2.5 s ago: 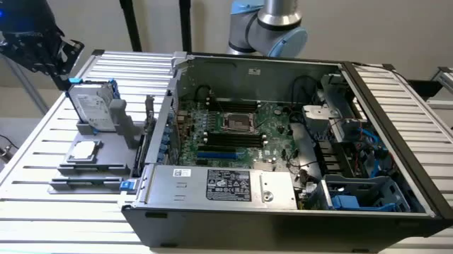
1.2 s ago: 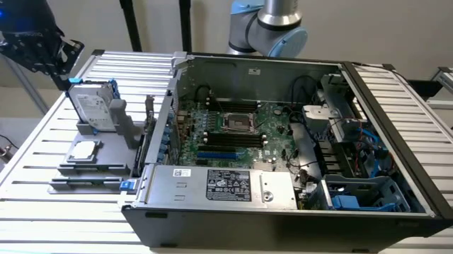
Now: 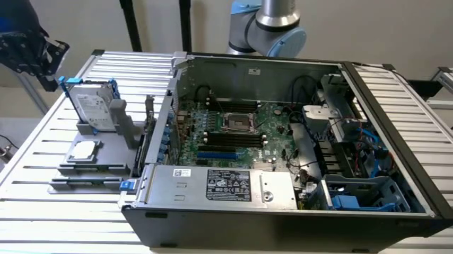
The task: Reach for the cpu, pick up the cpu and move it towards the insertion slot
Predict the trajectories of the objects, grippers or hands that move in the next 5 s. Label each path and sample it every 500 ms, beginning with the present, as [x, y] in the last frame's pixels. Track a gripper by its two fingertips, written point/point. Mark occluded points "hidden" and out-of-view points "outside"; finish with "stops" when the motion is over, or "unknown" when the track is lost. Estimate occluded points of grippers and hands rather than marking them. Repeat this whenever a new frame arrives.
gripper: [53, 90]/[53, 90] [52, 91]/[52, 91] [52, 91]/[51, 91] [58, 91]/[46, 91] [63, 92]/[41, 91] [67, 94]/[39, 93] [69, 97]/[42, 97] [71, 101]/[44, 100] [74, 104]/[44, 104] [76, 107]/[46, 107] [77, 111]/[48, 111]

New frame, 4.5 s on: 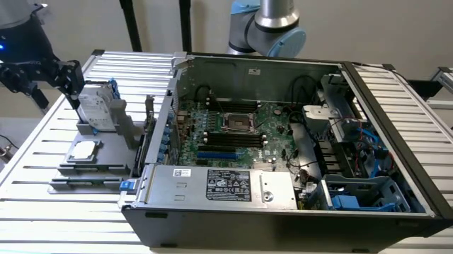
gripper: [76, 107]/[46, 107] [77, 111]/[48, 111] [79, 115]/[50, 115] [80, 119]/[52, 119] [82, 123]/[54, 123] [84, 127]/[56, 127] [86, 130]/[59, 130] [87, 133]/[60, 134] [88, 137]/[61, 137] [90, 140]/[63, 140] [91, 142]/[64, 143]

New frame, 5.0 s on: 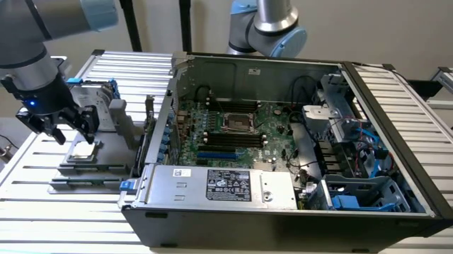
gripper: [91, 142]/[64, 143] [92, 145]/[66, 146] [94, 147]/[68, 148] [94, 148]/[68, 149] stops

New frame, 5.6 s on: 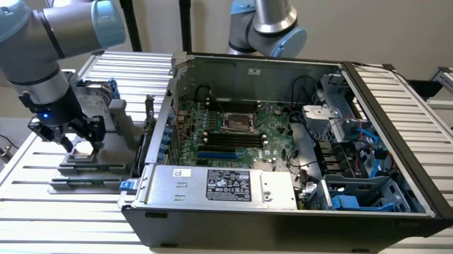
square silver CPU: [84, 150] [84, 150] [84, 150] [83, 149] [81, 147] [79, 144] [77, 139] [77, 134] [78, 128] [79, 121] [81, 115]
gripper: [97, 149]/[72, 150] [97, 149]/[72, 150] [95, 150]/[74, 150] [94, 150]/[75, 150] [93, 148]/[72, 149] [90, 144]/[69, 145] [89, 140]/[67, 140] [88, 135]/[66, 135] [88, 129]/[66, 129] [91, 124]/[69, 124] [95, 118]/[71, 118]

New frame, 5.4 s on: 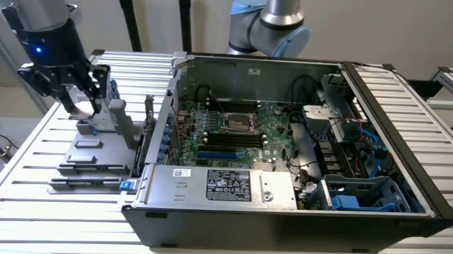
square silver CPU: [82, 110] [91, 104] [101, 99] [110, 93] [122, 91] [134, 90] [147, 88] [157, 87] [172, 87] [184, 87] [196, 86]
gripper: [98, 112]/[74, 111] [106, 105]/[81, 105] [116, 100]/[91, 100] [127, 95]/[102, 94] [139, 91]/[113, 91] [151, 90]/[125, 89] [164, 89]/[138, 89] [176, 90]/[151, 89] [189, 89]/[164, 89] [200, 89]/[176, 88] [212, 88]/[188, 88]

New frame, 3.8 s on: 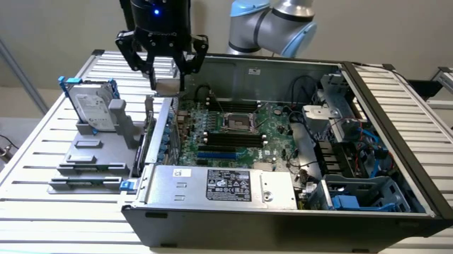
square silver CPU: [167, 87] [179, 87] [191, 86] [202, 85] [211, 84] [217, 81] [222, 79] [228, 77] [233, 74] [237, 74] [240, 73]
gripper: [184, 90]/[159, 89] [196, 89]/[171, 89] [207, 89]/[183, 88] [218, 88]/[194, 87] [226, 86]/[203, 85] [233, 84]/[210, 83] [238, 81]/[215, 81] [241, 78]/[219, 77] [247, 76]/[225, 76] [251, 76]/[230, 75] [253, 76]/[231, 75]

